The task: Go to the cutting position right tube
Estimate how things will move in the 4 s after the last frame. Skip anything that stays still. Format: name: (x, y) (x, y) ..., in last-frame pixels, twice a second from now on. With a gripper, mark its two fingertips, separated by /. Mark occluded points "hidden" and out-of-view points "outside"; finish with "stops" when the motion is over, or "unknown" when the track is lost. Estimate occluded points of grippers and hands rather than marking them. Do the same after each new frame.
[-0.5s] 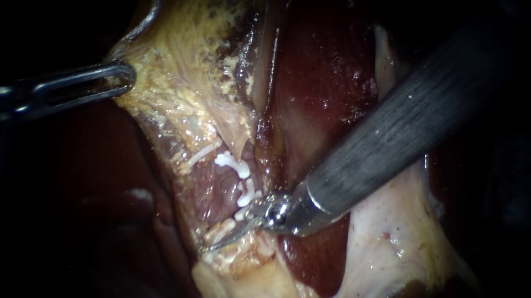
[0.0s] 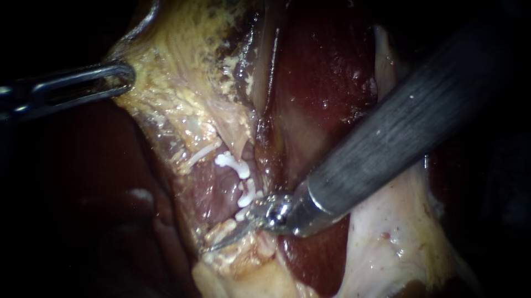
right gripper: (204, 251)/(213, 231) (239, 243)/(240, 220) (273, 234)/(266, 209) (275, 209)/(271, 183) (251, 199)/(254, 175) (227, 202)/(234, 179) (219, 204)/(227, 181) (212, 206)/(220, 183) (204, 208)/(212, 185)

